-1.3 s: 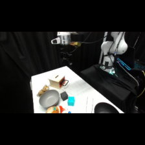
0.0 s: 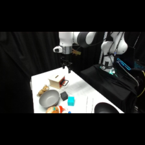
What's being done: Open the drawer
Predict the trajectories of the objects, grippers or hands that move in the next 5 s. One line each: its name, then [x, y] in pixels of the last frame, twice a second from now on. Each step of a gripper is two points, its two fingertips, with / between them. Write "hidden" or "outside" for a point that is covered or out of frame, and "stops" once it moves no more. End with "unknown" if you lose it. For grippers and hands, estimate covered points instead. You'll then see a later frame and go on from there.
wooden drawer with red front: [58, 81] [58, 81] [58, 81] [58, 81] [58, 81] [58, 81] [58, 81] [58, 81] [59, 81] [61, 82] [65, 83]
black robot gripper: [64, 68]/[69, 73] [64, 72]/[69, 76] [63, 75]/[69, 79] [63, 78]/[68, 82] [63, 80]/[69, 85] [63, 83]/[69, 87] [64, 84]/[69, 88] [65, 85]/[70, 89] [66, 87]/[72, 91] [69, 88]/[75, 92] [72, 89]/[79, 93]

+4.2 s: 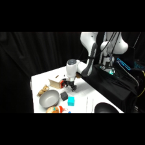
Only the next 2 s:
wooden drawer with red front: [59, 82] [63, 83] [66, 84] [67, 84] [67, 84]
black robot gripper: [66, 87]/[73, 92] [70, 89]/[77, 92] [74, 90]/[81, 93] [75, 89]/[83, 93] [78, 86]/[86, 90]

